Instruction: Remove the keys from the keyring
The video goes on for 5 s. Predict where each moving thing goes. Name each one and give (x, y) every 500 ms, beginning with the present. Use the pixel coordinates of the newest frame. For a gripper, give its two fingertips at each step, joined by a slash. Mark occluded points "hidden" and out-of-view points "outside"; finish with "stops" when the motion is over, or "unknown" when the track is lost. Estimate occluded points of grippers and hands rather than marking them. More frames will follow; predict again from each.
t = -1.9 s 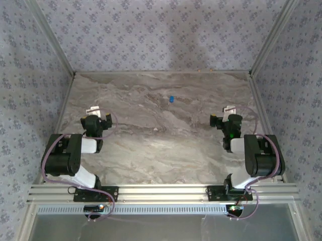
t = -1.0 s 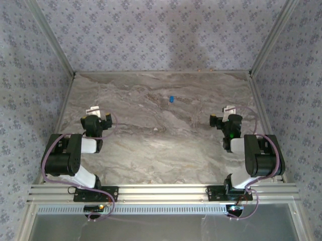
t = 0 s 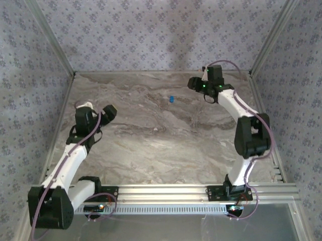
keyring with keys and blue tag: (171, 101) (171, 101) (171, 101) (170, 102) (172, 103) (172, 103) (174, 105) (172, 96) (170, 92) (170, 97) (167, 101)
robot's left gripper: (102, 116)/(112, 108) (113, 127)/(123, 121) (114, 131)/(123, 123) (114, 132)/(123, 125) (113, 132)/(122, 125) (113, 133)/(122, 125) (112, 132)/(121, 125) (118, 126)/(127, 120) (137, 115)/(150, 118) (151, 104)/(163, 112) (162, 100)/(173, 110)
robot's right gripper: (190, 83)/(197, 86) (173, 96)/(178, 98) (170, 96)/(174, 98) (168, 98)/(171, 99) (168, 100)/(169, 100) (171, 99)/(171, 99) (171, 101)/(171, 101) (171, 93)/(171, 93) (170, 84)/(170, 84) (171, 91)/(171, 91) (168, 94)/(168, 94)

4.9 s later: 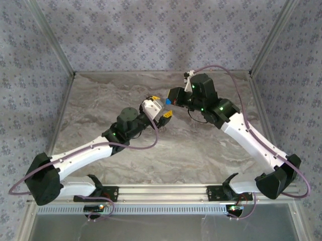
robot's left gripper: (160, 100)/(171, 111) (165, 99)/(174, 107) (166, 94)/(174, 100) (168, 95)/(172, 98) (167, 96)/(169, 97) (167, 97)/(168, 98) (168, 100)/(169, 101) (168, 103)/(169, 104) (165, 103)/(166, 104) stops
robot's right gripper: (169, 94)/(169, 94) (167, 93)/(167, 93) (168, 92)/(168, 92) (170, 92)/(170, 92) (170, 92)/(170, 92) (170, 92)/(170, 92) (170, 92)/(170, 92) (170, 93)/(170, 93) (170, 93)/(170, 93) (185, 95)/(189, 96) (172, 110)/(174, 109)

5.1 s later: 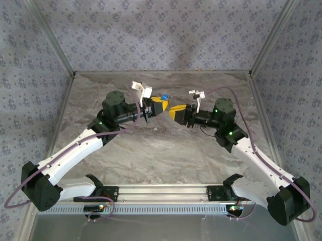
keyring with keys and blue tag: (167, 98) (167, 99) (167, 100) (167, 100) (162, 106) (164, 123) (162, 124) (159, 124) (157, 123) (154, 123) (155, 126)
robot's left gripper: (167, 102)/(167, 102) (168, 103)/(168, 104) (168, 104)/(169, 105) (168, 104)/(168, 104) (157, 103)/(159, 106) (142, 112)/(149, 116) (149, 127)/(157, 137) (155, 123)/(162, 134) (160, 125)/(160, 125) (155, 122)/(156, 123) (156, 129)/(156, 130)
robot's right gripper: (169, 112)/(171, 110) (168, 112)/(169, 109) (170, 107)/(171, 105) (168, 107)/(168, 106) (167, 109)/(167, 109) (168, 126)/(169, 126) (166, 126)/(166, 126) (163, 127)/(163, 127) (162, 126)/(162, 126) (161, 126)/(161, 126) (162, 132)/(162, 132)

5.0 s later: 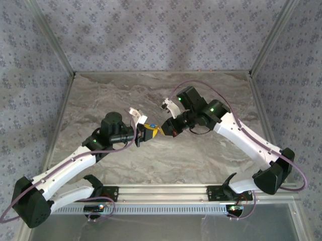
keyring with keys and blue tag: (155, 126) (155, 125) (156, 124) (156, 125) (168, 140) (168, 134) (166, 132) (164, 130) (164, 125) (164, 137) (163, 130)
robot's left gripper: (156, 129)/(156, 130) (158, 128)/(158, 128) (160, 127)/(160, 127) (159, 128)/(159, 129) (151, 119)/(156, 123) (157, 125)/(163, 134) (153, 121)/(164, 135) (157, 120)/(166, 134) (151, 114)/(161, 124) (137, 109)/(149, 117) (145, 115)/(155, 129)
robot's right gripper: (162, 132)/(162, 132) (161, 130)/(162, 130) (160, 129)/(160, 129) (164, 131)/(164, 131) (173, 140)/(173, 140) (173, 136)/(173, 136) (170, 138)/(170, 137) (169, 136)/(169, 136) (166, 135)/(166, 135) (167, 139)/(167, 139) (169, 132)/(169, 132)

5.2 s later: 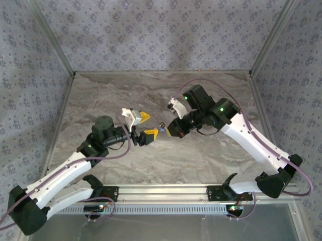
keyring with keys and blue tag: (163, 128) (163, 123) (163, 122) (162, 123) (163, 122) (163, 121) (161, 119) (161, 116) (160, 115) (160, 117) (160, 119)
robot's left gripper: (150, 117)/(157, 130) (158, 109)/(160, 116) (161, 113)/(162, 119) (162, 115)/(163, 120) (163, 118)/(163, 118) (163, 116)/(163, 116) (162, 112)/(162, 113) (161, 112)/(161, 112) (157, 109)/(159, 114) (159, 111)/(159, 112) (162, 115)/(162, 115)
robot's right gripper: (168, 132)/(168, 132) (168, 126)/(168, 126) (167, 125)/(167, 125) (167, 125)/(167, 125) (167, 125)/(169, 123) (174, 115)/(184, 108) (162, 117)/(165, 113) (161, 117)/(161, 117) (160, 118)/(160, 118) (160, 121)/(160, 121) (160, 122)/(161, 119)

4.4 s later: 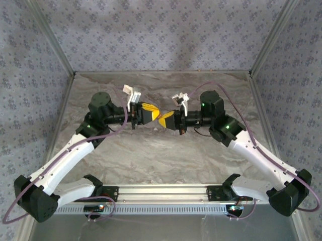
keyring with keys and blue tag: (159, 117) (160, 118) (160, 120) (160, 119) (159, 119) (159, 119) (164, 112) (158, 122) stops
robot's left gripper: (159, 110)/(159, 112) (161, 113)/(161, 113) (162, 113)/(162, 113) (161, 112)/(161, 112) (160, 111)/(160, 111) (160, 110)/(160, 111) (145, 114)/(152, 122) (153, 118)/(158, 126) (152, 114)/(159, 126) (154, 113)/(162, 125) (156, 112)/(164, 123)
robot's right gripper: (159, 121)/(160, 121) (160, 123)/(161, 121) (161, 119)/(162, 116) (161, 120)/(162, 117) (160, 120)/(161, 118) (160, 119)/(160, 119) (167, 114)/(167, 114) (162, 121)/(162, 121) (160, 122)/(160, 122) stops

